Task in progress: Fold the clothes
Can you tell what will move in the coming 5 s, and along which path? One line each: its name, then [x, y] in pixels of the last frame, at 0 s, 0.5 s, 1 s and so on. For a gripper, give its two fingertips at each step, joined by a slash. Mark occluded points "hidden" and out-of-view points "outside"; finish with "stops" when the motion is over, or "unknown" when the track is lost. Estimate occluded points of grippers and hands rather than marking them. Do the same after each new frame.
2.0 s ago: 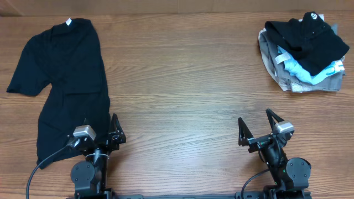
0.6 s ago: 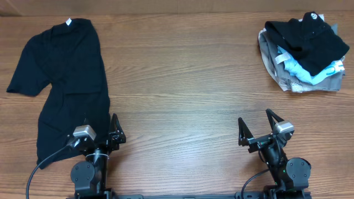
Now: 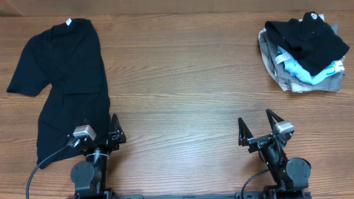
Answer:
black T-shirt: [67, 87] [67, 87] [67, 87] [69, 88] [69, 89] [69, 90] [69, 90] [69, 90] [89, 86] [109, 82] [125, 79]
robot's left gripper: [87, 120]/[113, 114] [87, 120]/[113, 114] [89, 120]/[117, 116] [83, 109]/[113, 105] [81, 87]/[112, 82] [89, 78]/[115, 75] [87, 83]/[104, 81] [95, 87]/[101, 86] [95, 76]/[95, 76] [132, 43]/[137, 43] [133, 43]/[142, 43]
robot's right gripper: [240, 119]/[266, 110] [240, 119]/[266, 110] [239, 119]/[266, 110] [245, 108]/[273, 100] [235, 75]/[261, 71] [217, 71]/[236, 71] [217, 77]/[234, 79] [218, 78]/[235, 79] [219, 77]/[236, 79] [219, 79]/[237, 81] [219, 86]/[237, 88]

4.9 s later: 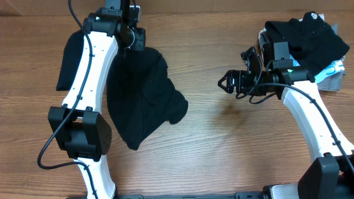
black T-shirt: [125, 79] [125, 79] [125, 79] [125, 76] [125, 77] [131, 73] [133, 72] [133, 72] [159, 69] [159, 131] [165, 118]
robot's left gripper: [134, 43]/[139, 43] [152, 42]/[165, 45] [153, 53]/[159, 54] [147, 43]/[148, 44] [144, 40]/[144, 40] outside outside outside outside outside [30, 46]/[30, 46]
robot's right gripper: [219, 85]/[237, 87] [214, 99]/[231, 103] [212, 97]/[229, 100] [212, 97]/[229, 100] [213, 99]/[228, 102] [187, 99]/[204, 100] [178, 103]/[193, 106] [182, 106]/[182, 106] [253, 70]/[253, 70] [319, 97]/[319, 97] [287, 78]/[287, 78]

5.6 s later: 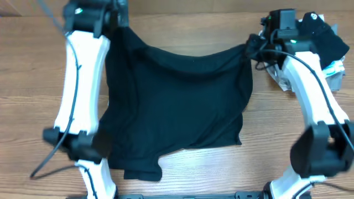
black T-shirt: [171, 102] [173, 95] stops
robot's left gripper: [106, 10]/[106, 10] [117, 5]/[123, 4] [109, 18]/[135, 16] [115, 33]/[148, 33] [127, 57]/[163, 62] [101, 97]/[131, 89] [100, 127]/[122, 114] [102, 120]/[108, 116] [101, 123]/[102, 122] [94, 122]/[94, 122] [103, 117]/[104, 117]
robot's right gripper: [246, 49]/[247, 49] [239, 26]/[241, 27] [231, 39]/[253, 46] [249, 58]/[277, 68] [259, 99]/[290, 109] [254, 108]/[284, 118] [244, 123]/[271, 134] [243, 118]/[269, 129] [243, 117]/[269, 127] [244, 114]/[270, 123] [241, 113]/[267, 122]

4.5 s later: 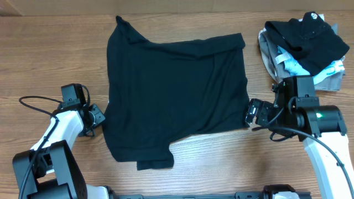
black T-shirt: [173, 94] [173, 94] [173, 94] [165, 94] [153, 96] [144, 98] [144, 98] [144, 97] [145, 94] [147, 91] [147, 91]
robot's left gripper: [94, 122]/[94, 122] [103, 117]/[104, 117] [110, 109]/[110, 109] [118, 112]/[118, 112] [86, 109]/[86, 109] [80, 103]/[85, 100] [120, 148]/[128, 144] [122, 158]/[134, 147] [121, 122]/[131, 113] [118, 122]/[129, 118] [112, 135]/[122, 132]
robot's right gripper: [244, 114]/[270, 123] [241, 113]/[267, 122] [241, 109]/[267, 118] [241, 113]/[267, 123] [241, 113]/[266, 123] [240, 120]/[266, 130] [240, 123]/[266, 133] [239, 123]/[265, 134] [238, 115]/[263, 125] [237, 112]/[262, 122] [237, 111]/[262, 119]

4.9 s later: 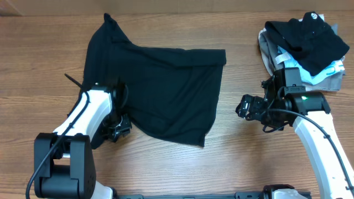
black T-shirt: [147, 91] [147, 91] [147, 91] [149, 88] [149, 87] [149, 84] [149, 79] [153, 74] [162, 94] [161, 128] [163, 119]
robot's left gripper: [112, 138]/[122, 135] [114, 128]/[124, 125] [121, 130]/[121, 130] [112, 111]/[112, 111] [109, 98]/[109, 98] [109, 97]/[109, 97] [104, 94]/[104, 94] [81, 69]/[81, 68] [13, 61]/[13, 61] outside [48, 46]/[48, 46]
robot's right gripper: [237, 111]/[262, 119] [237, 110]/[262, 119] [236, 111]/[262, 119] [223, 127]/[246, 130] [196, 142]/[215, 144] [197, 142]/[208, 144] [220, 139]/[221, 139] [273, 91]/[273, 91] [307, 77]/[307, 78] [308, 85]/[308, 85] [259, 52]/[259, 52]

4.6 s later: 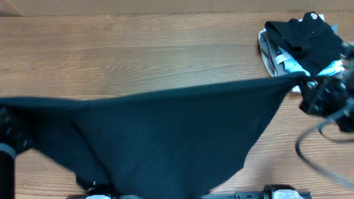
black T-shirt: [160, 135] [163, 115] [166, 95] [168, 90] [168, 95] [168, 84] [168, 91] [167, 97] stops
robot's left gripper: outside [56, 37]/[56, 37] [87, 12]/[87, 12] [101, 23]/[101, 23] [101, 47]/[102, 47] [85, 17]/[85, 17] [91, 45]/[91, 45] [96, 63]/[96, 63] [102, 85]/[103, 85] [96, 89]/[110, 87] [79, 61]/[99, 57]
robot's right gripper: [299, 81]/[299, 81] [253, 47]/[253, 47] [240, 32]/[240, 32] [243, 39]/[243, 39] [243, 52]/[243, 52] [243, 17]/[243, 17] [243, 41]/[243, 41] [243, 60]/[243, 60] [241, 82]/[241, 82] [235, 83]/[246, 85] [246, 58]/[260, 61]

